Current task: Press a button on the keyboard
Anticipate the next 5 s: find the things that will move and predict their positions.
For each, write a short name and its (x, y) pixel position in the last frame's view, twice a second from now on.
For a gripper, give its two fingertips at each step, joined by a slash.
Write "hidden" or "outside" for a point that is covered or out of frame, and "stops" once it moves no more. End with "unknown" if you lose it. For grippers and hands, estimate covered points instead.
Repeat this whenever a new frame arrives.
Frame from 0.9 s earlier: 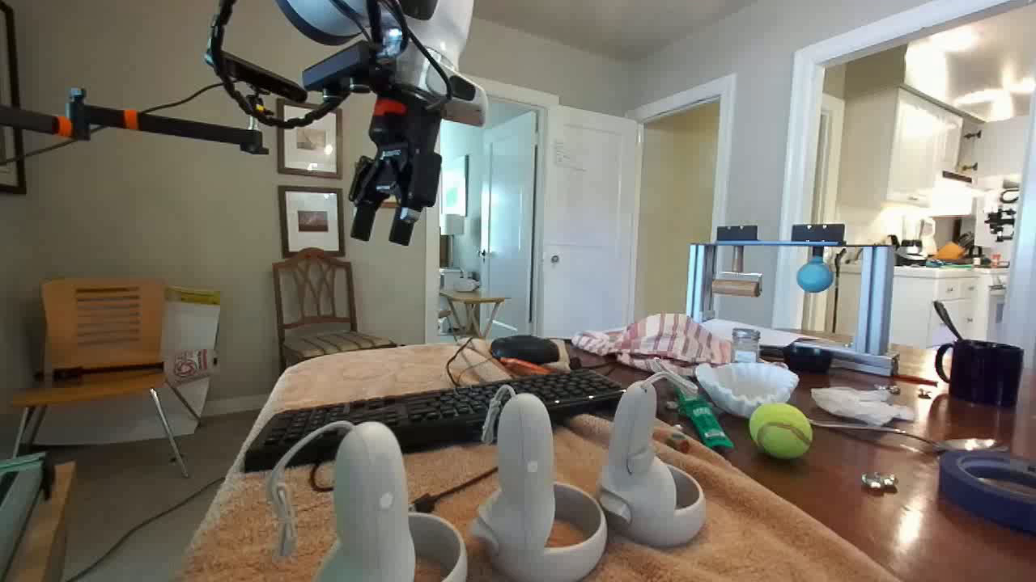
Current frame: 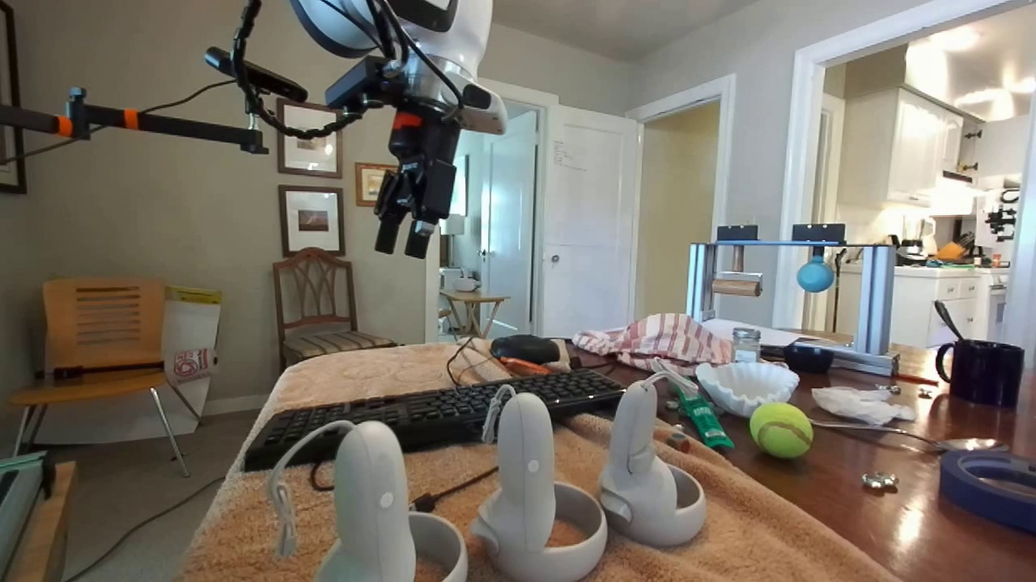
gripper: (414, 257)/(383, 253) (506, 301)/(492, 295) (573, 316)/(572, 316) (608, 327)/(608, 327) (610, 336)/(610, 336) (612, 339)/(612, 338) (619, 341)/(619, 341) (613, 347)/(612, 347) (606, 359)/(606, 359) (609, 370)/(608, 370) (617, 365)/(617, 365)

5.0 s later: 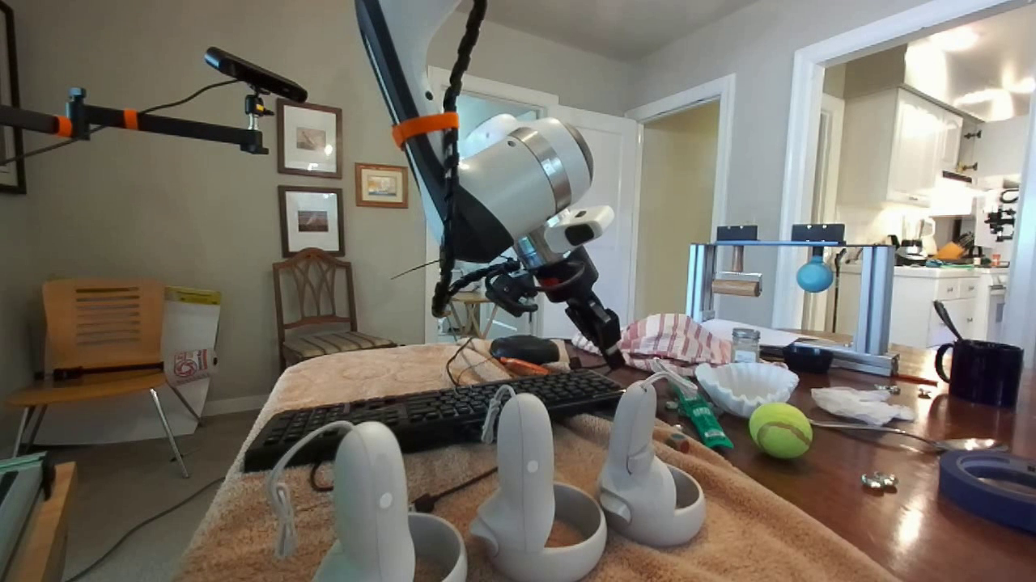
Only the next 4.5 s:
gripper: (617, 365)/(617, 365) (611, 375)/(611, 374) (614, 374)/(614, 374) (614, 374)/(614, 374) (610, 383)/(610, 383) (609, 385)/(609, 385) (637, 367)/(637, 367) (632, 352)/(620, 347) (567, 349)/(545, 338) (526, 319)/(502, 310)

